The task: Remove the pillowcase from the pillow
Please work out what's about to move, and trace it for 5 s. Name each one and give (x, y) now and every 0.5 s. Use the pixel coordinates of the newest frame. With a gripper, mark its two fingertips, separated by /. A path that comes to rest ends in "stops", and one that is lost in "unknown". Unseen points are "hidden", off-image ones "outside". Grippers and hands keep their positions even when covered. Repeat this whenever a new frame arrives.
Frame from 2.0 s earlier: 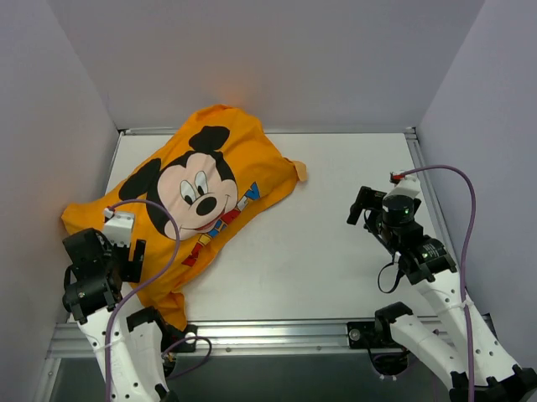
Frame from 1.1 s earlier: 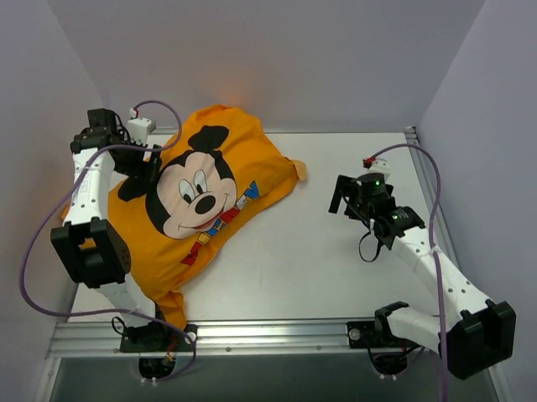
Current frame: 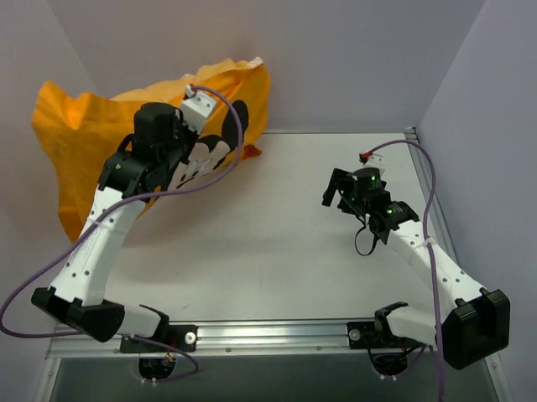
orange Mickey Mouse pillowcase: (138, 141) (215, 215) (220, 220) (220, 226) (216, 226) (212, 221) (215, 215) (215, 214) (216, 213) (215, 207) (215, 200)
robot's left gripper: (186, 137)/(186, 137) (217, 266)/(217, 266) (237, 221)/(233, 256) (148, 204)/(174, 218) (137, 231)/(150, 238) (168, 148)/(188, 163) (249, 179)/(259, 209) (259, 229)/(261, 236) (249, 205)/(249, 205) (238, 196)/(238, 196) (205, 187)/(205, 187)
robot's right gripper: (324, 195)/(354, 202) (311, 161)/(342, 167) (265, 210)/(281, 209) (268, 209)/(296, 203) (299, 208)/(307, 208) (269, 247)/(279, 245) (290, 232)/(310, 237) (288, 233)/(306, 238) (268, 240)/(286, 243) (293, 230)/(294, 231) (317, 229)/(318, 230)

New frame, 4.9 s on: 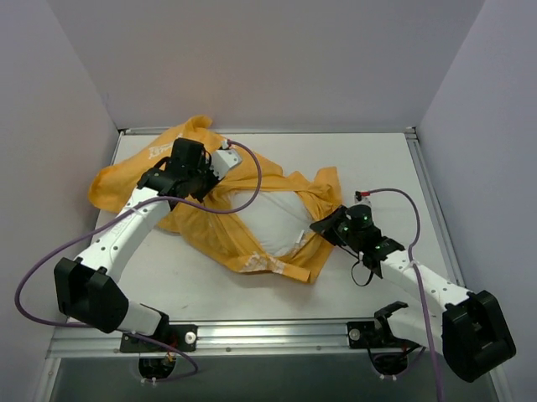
orange Mickey Mouse pillowcase: (215, 200) (216, 203) (217, 205) (216, 206) (211, 207) (211, 209) (210, 201) (211, 195) (208, 181) (204, 178) (199, 183)
white pillow: (225, 202) (222, 202) (218, 202) (217, 203) (213, 204) (213, 205) (216, 192) (215, 185) (215, 171) (213, 168) (209, 171)
robot's left gripper: (207, 186)/(207, 186) (238, 200)/(246, 223) (293, 204)/(294, 236) (279, 230)/(279, 233) (262, 238)/(262, 238) (261, 230)/(261, 230) (257, 169)/(257, 169) (264, 161)/(264, 161) (254, 133)/(254, 133) (246, 125)/(246, 125) (248, 131)/(248, 131)
robot's right gripper: (313, 227)/(314, 228) (295, 231)/(296, 232) (296, 233)/(297, 234) (308, 233)/(309, 234) (325, 204)/(326, 205) (313, 210)/(314, 211) (287, 201)/(290, 202) (272, 209)/(297, 205) (263, 236)/(265, 236) (259, 229)/(271, 229) (267, 174)/(298, 168)

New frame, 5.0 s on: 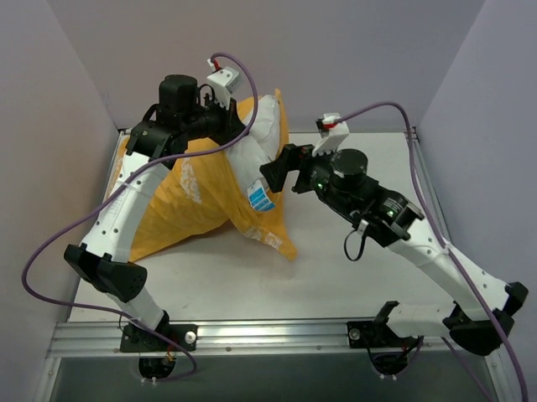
orange Mickey Mouse pillowcase: (198, 183) (192, 183) (188, 185) (178, 187) (171, 197) (165, 194) (183, 200) (198, 211) (202, 223) (194, 227) (188, 227)
white pillow: (208, 172) (203, 172) (200, 173) (187, 179) (182, 191) (181, 190) (205, 197) (219, 216) (224, 233) (220, 238) (218, 236)
robot's left gripper: (248, 130)/(248, 130) (245, 129)/(245, 129) (246, 129)/(246, 129) (237, 129)/(255, 141) (200, 154)/(221, 176) (209, 198)/(211, 200) (189, 199)/(189, 199) (177, 225)/(179, 226) (206, 185)/(217, 215) (269, 196)/(275, 214) (265, 186)/(265, 186)
robot's right gripper: (261, 167)/(293, 162) (233, 165)/(262, 161) (228, 166)/(256, 162) (236, 169)/(240, 169) (245, 197)/(248, 197) (240, 198)/(244, 198) (270, 204)/(273, 204) (282, 250)/(285, 250) (271, 283)/(274, 282) (275, 286)/(278, 286) (280, 287)/(283, 287)

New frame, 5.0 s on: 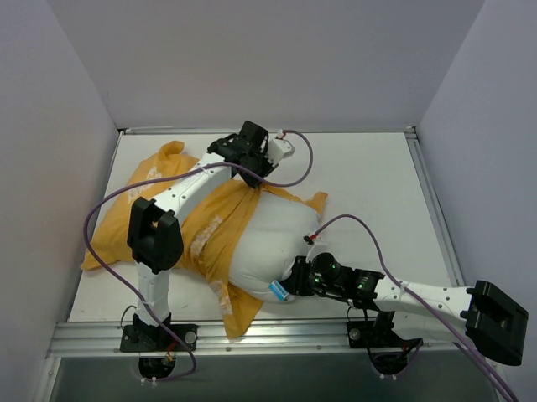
orange Mickey Mouse pillowcase: (188, 227) (157, 245) (170, 249) (185, 244) (195, 234) (209, 212) (211, 205) (216, 205) (224, 206) (225, 205) (205, 235)
white pillow: (218, 236) (196, 245) (202, 245) (215, 236) (229, 226) (238, 208) (241, 203) (249, 202) (271, 201) (288, 198) (253, 228)
robot's left gripper: (260, 183)/(260, 183) (201, 187)/(201, 187) (171, 130)/(195, 147) (90, 256)/(122, 265) (117, 275)/(132, 281) (129, 216)/(152, 229) (123, 253)/(144, 267) (114, 247)/(114, 247) (86, 223)/(86, 223) (69, 222)/(69, 222) (95, 193)/(124, 205)
robot's right gripper: (280, 287)/(283, 287) (276, 282)/(279, 282) (281, 269)/(284, 269) (294, 244)/(298, 245) (307, 231)/(310, 232) (320, 224)/(323, 225) (319, 225)/(322, 226) (338, 213)/(341, 215) (381, 203)/(383, 206) (393, 182)/(396, 185) (351, 227)/(354, 230)

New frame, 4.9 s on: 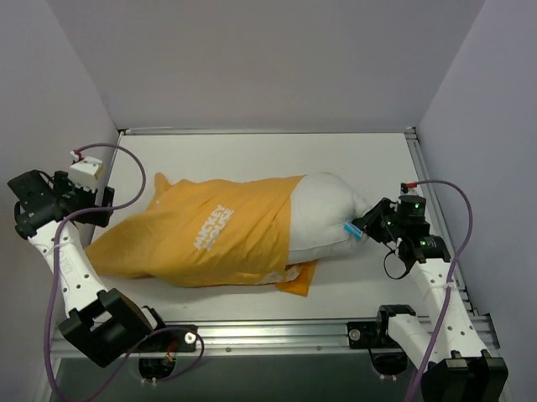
orange Mickey Mouse pillowcase: (206, 234) (193, 244) (170, 236) (163, 234) (159, 237) (158, 237) (156, 235) stops
white pillow: (256, 226) (234, 243) (218, 243) (210, 242) (207, 243) (207, 242) (206, 241) (206, 240) (206, 239) (202, 241) (204, 251)
robot's left gripper: (84, 198)/(113, 209) (222, 170)/(237, 195) (285, 233)/(284, 262) (277, 241)/(277, 241) (272, 241)/(272, 241) (273, 239)/(273, 239) (272, 239)/(272, 239) (271, 238)/(271, 238) (271, 236)/(271, 236) (270, 227)/(271, 244) (263, 189)/(270, 205)
robot's right gripper: (355, 221)/(358, 223) (309, 270)/(313, 271) (289, 278)/(292, 280) (298, 256)/(318, 265) (304, 199)/(322, 212) (280, 207)/(297, 219) (285, 213)/(302, 225) (298, 215)/(313, 231) (279, 212)/(289, 228) (273, 219)/(275, 221) (269, 238)/(271, 239)

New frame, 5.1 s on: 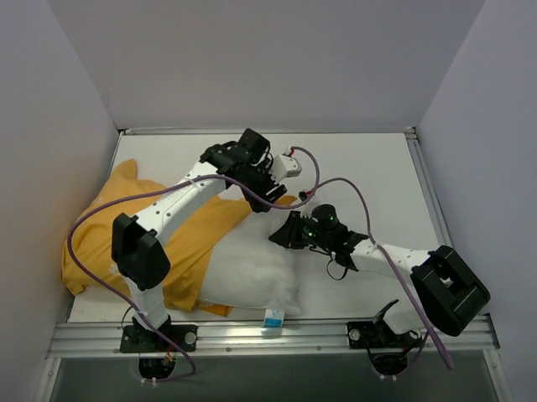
orange Mickey Mouse pillowcase: (154, 238) (154, 240) (151, 241) (163, 242) (195, 247) (208, 237) (211, 234) (211, 234) (211, 232) (198, 216) (176, 192)
white pillow: (205, 253) (205, 255) (207, 256) (227, 251) (277, 241) (289, 234) (295, 229) (296, 229) (301, 229) (311, 224) (318, 208)
robot's left gripper: (261, 194)/(269, 211) (250, 203)/(256, 217) (239, 204)/(239, 205) (219, 201)/(219, 201) (201, 177)/(208, 187) (145, 134)/(172, 148) (117, 255)/(140, 266) (127, 238)/(150, 247) (129, 255)/(129, 255) (67, 207)/(67, 207) outside
robot's right gripper: (270, 239)/(273, 239) (273, 241)/(276, 240) (277, 244)/(280, 244) (306, 227)/(309, 228) (361, 216)/(363, 218) (365, 209)/(368, 210) (366, 201)/(369, 203) (367, 201)/(369, 203) (379, 202)/(381, 204) (395, 202)/(396, 204) (433, 181)/(435, 184)

